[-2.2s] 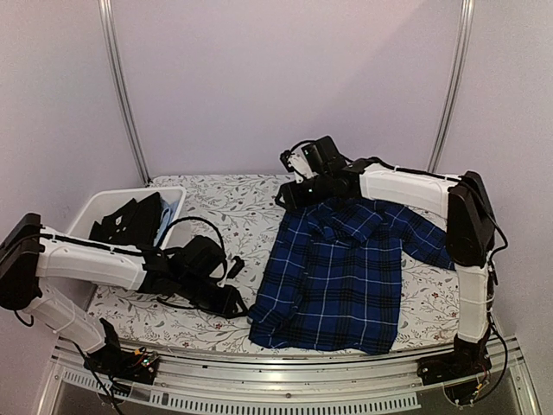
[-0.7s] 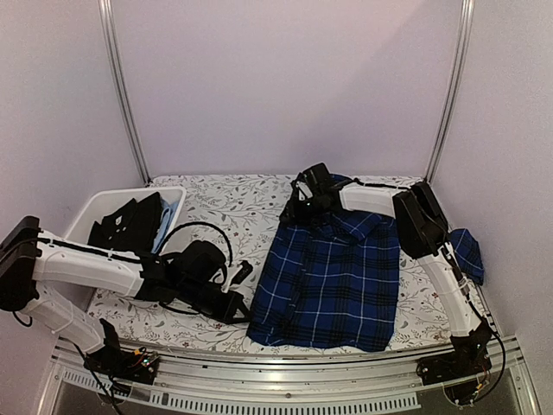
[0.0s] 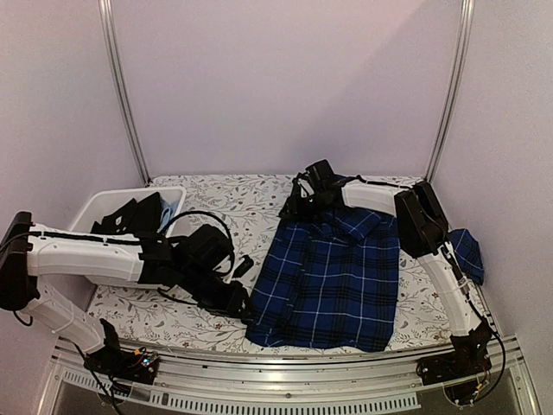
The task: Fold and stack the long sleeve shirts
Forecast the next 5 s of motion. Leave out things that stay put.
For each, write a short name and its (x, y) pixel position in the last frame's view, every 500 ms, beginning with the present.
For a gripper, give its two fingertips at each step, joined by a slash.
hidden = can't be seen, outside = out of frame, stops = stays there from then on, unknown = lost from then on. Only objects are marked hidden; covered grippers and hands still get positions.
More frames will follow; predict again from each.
robot's left gripper: (245, 315)/(255, 316) (263, 264)/(272, 264) (261, 291)/(269, 291) (268, 315)/(276, 315) (281, 268)/(288, 268) (275, 197)/(283, 196) (281, 199)/(290, 199) (290, 186)/(291, 186) (272, 183)/(280, 181) (272, 175)/(280, 172) (279, 176)/(288, 174)
robot's right gripper: (282, 214)/(294, 218) (303, 176)/(320, 176) (326, 212)/(343, 210) (320, 218)/(335, 216) (316, 209)/(332, 207) (304, 225)/(319, 223) (284, 274)/(300, 269) (278, 312)/(293, 304) (277, 309)/(293, 302) (322, 228)/(340, 229) (333, 216)/(351, 216)

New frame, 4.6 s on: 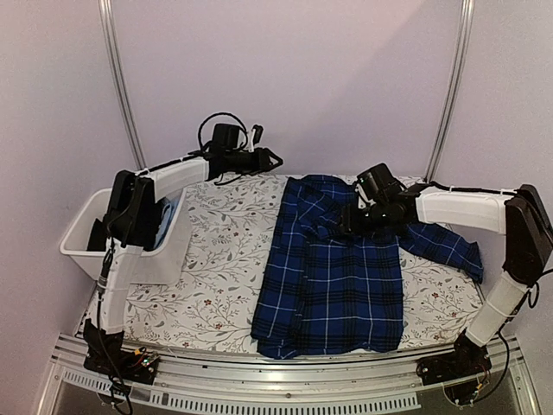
robot's left gripper: (273, 165)/(282, 163) (280, 187)/(289, 184) (272, 198)/(282, 195) (263, 215)/(274, 212) (256, 224)/(267, 221) (263, 226)/(274, 223) (266, 223)/(277, 221) (269, 218)/(279, 215) (279, 227)/(291, 222) (290, 242)/(300, 235) (300, 238)/(301, 237)
robot's right gripper: (337, 226)/(355, 229) (329, 217)/(344, 216) (313, 232)/(325, 230) (317, 232)/(331, 231) (319, 226)/(332, 226) (320, 233)/(333, 232) (329, 231)/(330, 231) (324, 188)/(324, 188) (321, 214)/(321, 214) (318, 205)/(318, 205) (322, 204)/(322, 205)

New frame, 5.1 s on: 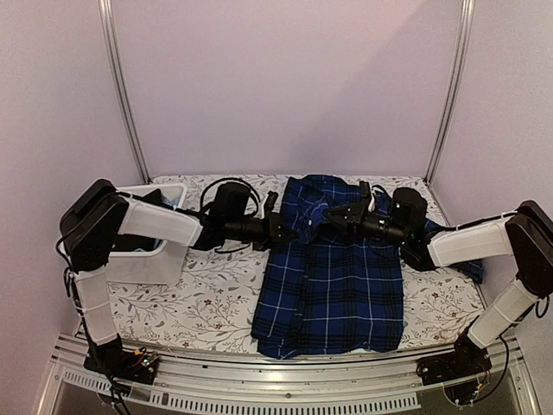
robot's left gripper: (297, 236)/(297, 236) (281, 239)/(281, 239) (261, 264)/(261, 264) (266, 262)/(266, 262) (273, 253)/(273, 253) (283, 259)/(283, 259) (265, 301)/(265, 301) (268, 305)/(272, 305) (255, 290)/(271, 291) (249, 279)/(266, 278) (264, 256)/(278, 255)
robot's right gripper: (325, 212)/(325, 213) (324, 246)/(329, 254) (328, 239)/(342, 244) (334, 252)/(349, 255) (335, 243)/(341, 244) (346, 236)/(347, 236) (339, 238)/(354, 237) (325, 234)/(338, 233) (314, 226)/(323, 226) stops

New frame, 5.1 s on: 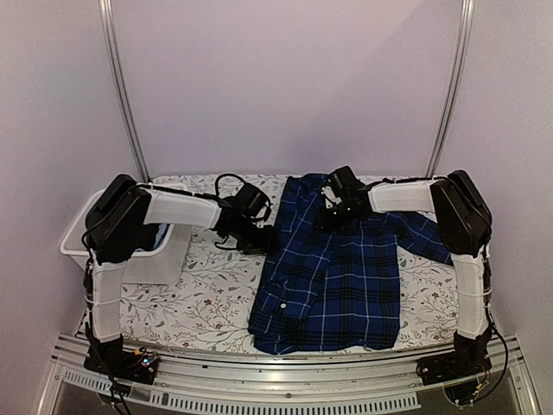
blue plaid long sleeve shirt: (345, 265) (345, 265) (335, 263) (325, 262) (317, 260) stops
robot's left gripper: (264, 251)/(278, 250) (274, 241)/(274, 241) (252, 243)/(252, 243) (244, 240)/(244, 240) (235, 239)/(243, 237) (272, 227)/(285, 226) (304, 266)/(317, 266) (308, 273)/(321, 272) stops
robot's right gripper: (315, 226)/(324, 226) (321, 231)/(330, 231) (299, 224)/(307, 225) (314, 217)/(327, 218) (365, 228)/(384, 231) (356, 292)/(380, 295) (339, 301)/(355, 305) (339, 314)/(348, 321) (344, 327)/(349, 331) (348, 320)/(349, 321) (354, 312)/(371, 317)

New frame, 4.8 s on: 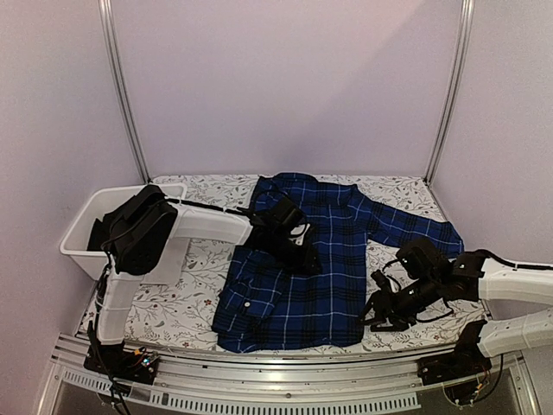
robot's left gripper: (309, 272)/(321, 272) (311, 272)/(322, 272) (311, 272)/(322, 272) (311, 272)/(323, 272) (311, 272)/(323, 272) (310, 271)/(322, 271) (310, 271)/(322, 271) (310, 271)/(322, 271) (307, 270)/(318, 270) (298, 258)/(309, 257) (315, 288)/(324, 288)
robot's right gripper: (356, 324)/(371, 329) (351, 325)/(372, 328) (358, 352)/(371, 348) (346, 329)/(361, 325) (341, 308)/(346, 307) (363, 344)/(372, 340) (345, 347)/(361, 338) (345, 337)/(346, 336) (323, 284)/(323, 284) (323, 286)/(323, 286) (355, 316)/(356, 316)

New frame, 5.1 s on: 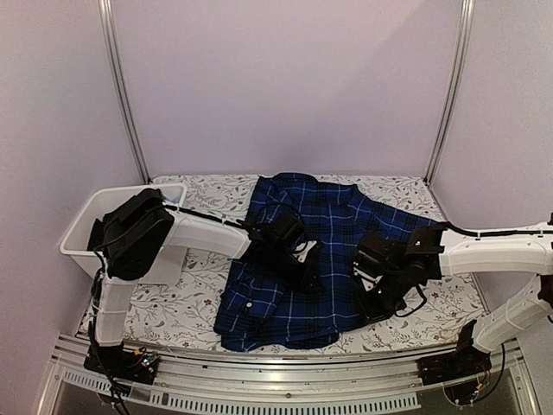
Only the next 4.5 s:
robot's left gripper: (314, 291)/(323, 292) (313, 289)/(322, 290) (323, 284)/(333, 286) (329, 293)/(338, 295) (323, 289)/(332, 293) (317, 292)/(328, 298) (320, 291)/(329, 296) (324, 302)/(325, 303) (322, 305)/(322, 305) (326, 302)/(326, 302)
robot's right gripper: (361, 321)/(362, 321) (345, 300)/(347, 300) (355, 322)/(380, 318) (346, 329)/(359, 331) (328, 301)/(329, 301) (322, 290)/(324, 291) (322, 291)/(325, 291) (319, 290)/(324, 291) (327, 300)/(340, 299) (326, 315)/(342, 309)

